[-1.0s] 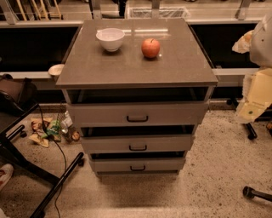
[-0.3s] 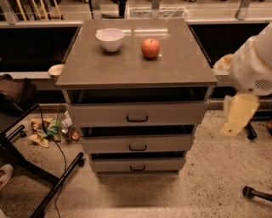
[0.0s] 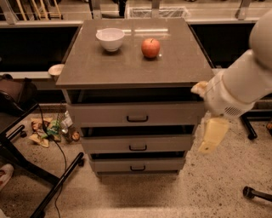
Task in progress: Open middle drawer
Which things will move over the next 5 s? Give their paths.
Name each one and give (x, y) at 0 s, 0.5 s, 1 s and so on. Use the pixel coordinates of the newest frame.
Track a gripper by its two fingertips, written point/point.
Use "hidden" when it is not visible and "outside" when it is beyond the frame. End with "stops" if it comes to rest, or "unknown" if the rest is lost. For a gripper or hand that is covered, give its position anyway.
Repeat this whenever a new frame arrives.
robot gripper: (192, 90)/(202, 152) (177, 107)/(186, 166) (170, 116)/(178, 172) (158, 128)/(166, 181) (147, 141)/(154, 191) (149, 138)/(157, 183) (152, 136)/(160, 178) (155, 136)/(163, 175) (157, 134)/(166, 172) (157, 132)/(166, 168) (156, 130)/(165, 165)

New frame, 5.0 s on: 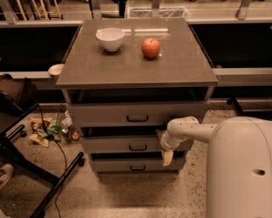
gray drawer with black handle: (138, 142) (138, 142) (138, 143) (138, 148) (138, 149) (138, 148) (138, 148) (138, 148) (138, 148) (138, 152) (139, 158)
robot gripper: (156, 130)/(165, 165) (157, 133)/(162, 162) (157, 136)/(161, 153) (158, 143)/(161, 158) (159, 145)/(161, 159) (158, 143)/(162, 161) (157, 136)/(164, 164) (155, 138)/(166, 173) (154, 145)/(169, 183) (155, 153)/(166, 183) (157, 164)/(163, 178)

